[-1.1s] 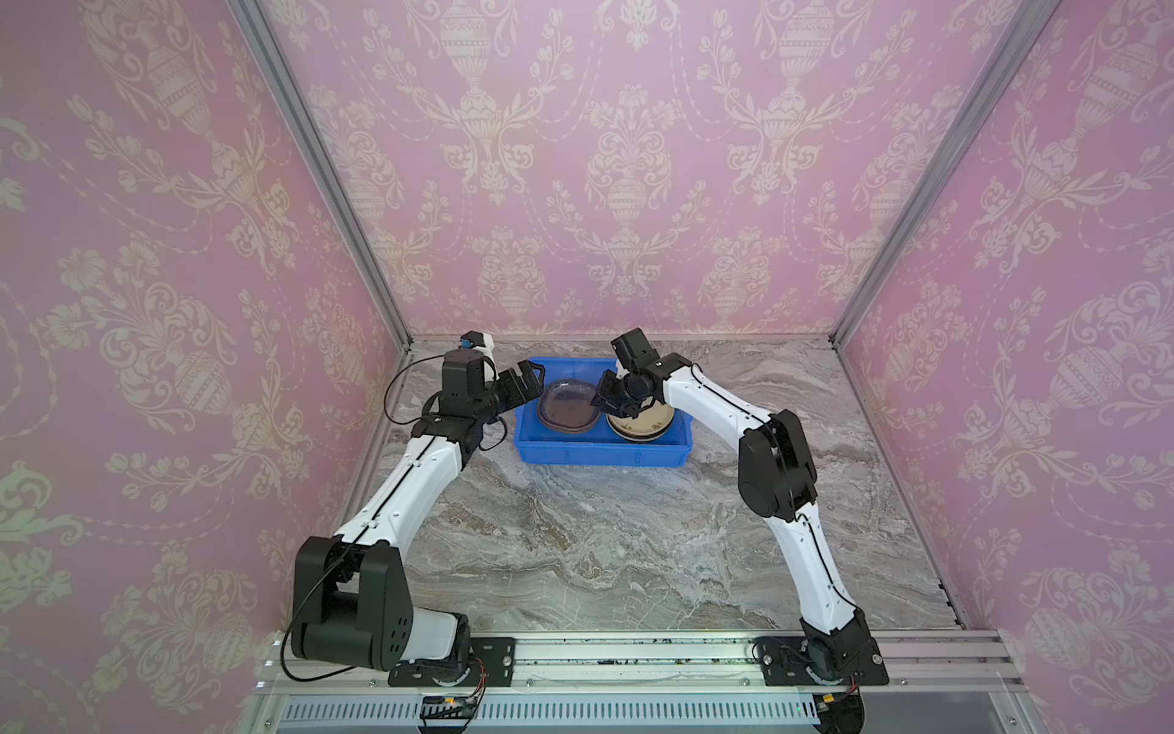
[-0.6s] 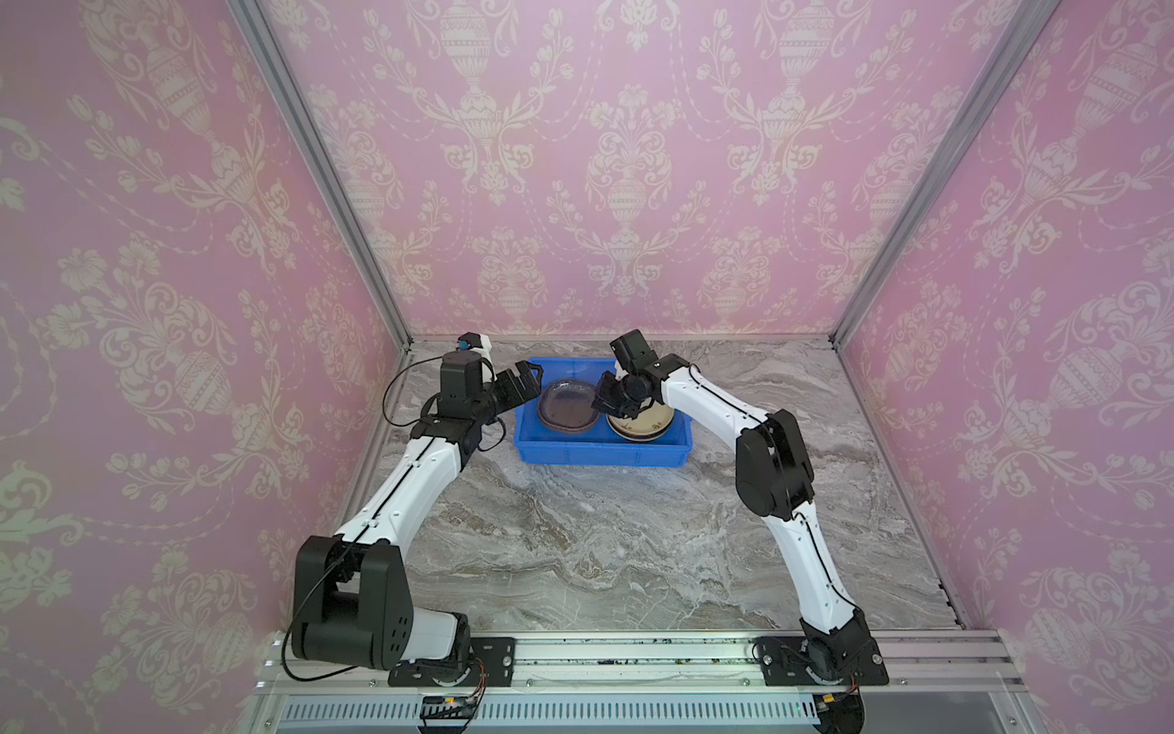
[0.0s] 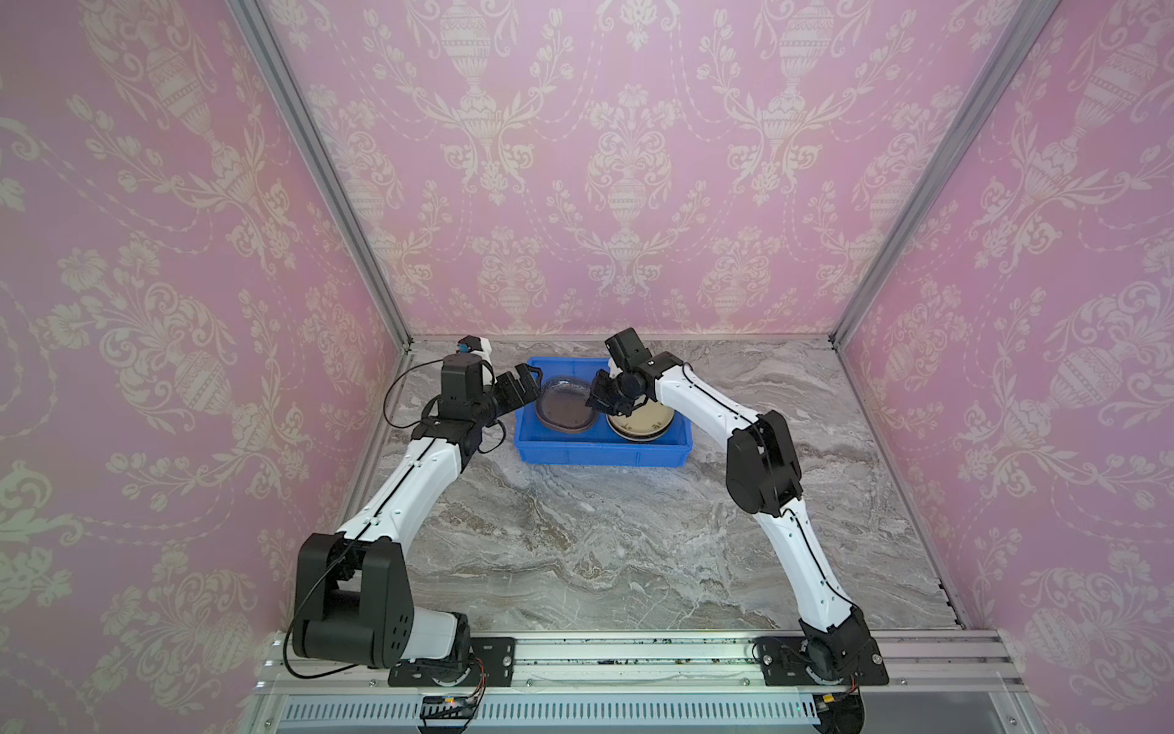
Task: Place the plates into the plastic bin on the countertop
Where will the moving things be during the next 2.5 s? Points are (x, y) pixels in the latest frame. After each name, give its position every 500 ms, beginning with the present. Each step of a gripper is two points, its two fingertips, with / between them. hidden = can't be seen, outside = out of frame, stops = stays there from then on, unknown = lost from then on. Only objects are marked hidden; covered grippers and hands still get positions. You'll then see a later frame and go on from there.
robot's left gripper: (504, 389)/(540, 372) (493, 396)/(531, 381) (453, 412)/(502, 408) (455, 464)/(499, 462) (451, 441)/(497, 438) (448, 444)/(493, 440)
robot's right gripper: (587, 403)/(593, 406) (596, 349)/(631, 356) (701, 413)/(746, 411) (740, 406)/(787, 410) (756, 449)/(802, 454) (754, 436)/(798, 440)

